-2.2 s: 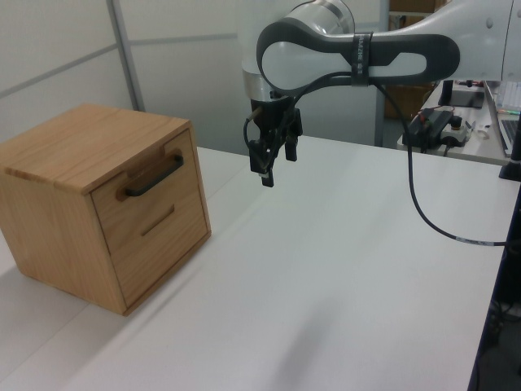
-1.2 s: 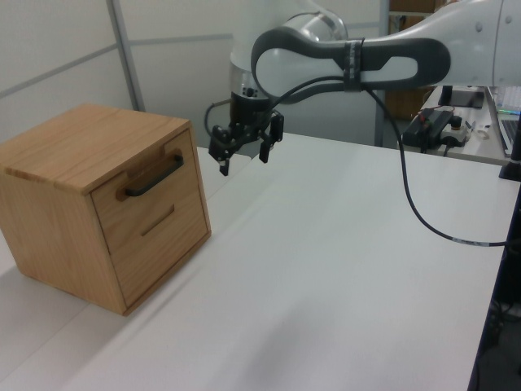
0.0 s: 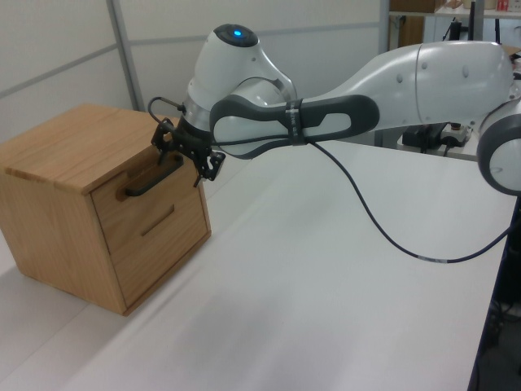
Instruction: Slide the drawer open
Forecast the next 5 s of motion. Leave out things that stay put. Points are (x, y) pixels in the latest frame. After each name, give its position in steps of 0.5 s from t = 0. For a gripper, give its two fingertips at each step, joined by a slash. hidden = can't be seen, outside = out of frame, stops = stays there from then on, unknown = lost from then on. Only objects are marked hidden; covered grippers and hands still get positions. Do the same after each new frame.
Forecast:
wooden drawer with black handle: (145, 190) (145, 190) (145, 190) (148, 193) (156, 198) (170, 203) (182, 206) (191, 207) (197, 208) stops
gripper: (196, 184)/(164, 163) (179, 190)/(151, 173) (165, 187)/(159, 183) (168, 188)/(164, 186) (186, 196)/(182, 194) (213, 202)/(209, 201) (236, 205)/(232, 203) (257, 207)/(253, 206) (267, 207)/(263, 206) (286, 196)/(265, 190) (297, 188)/(254, 181)

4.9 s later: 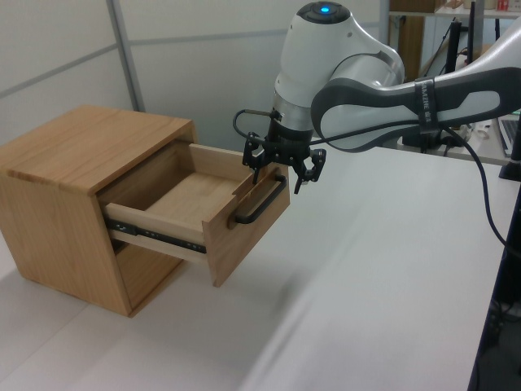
gripper: (295, 190)/(257, 181) (304, 179)/(263, 189) (327, 166)/(307, 190) (330, 162)/(316, 187) (326, 155)/(312, 179) (330, 149)/(316, 173) (328, 150)/(315, 174) stops

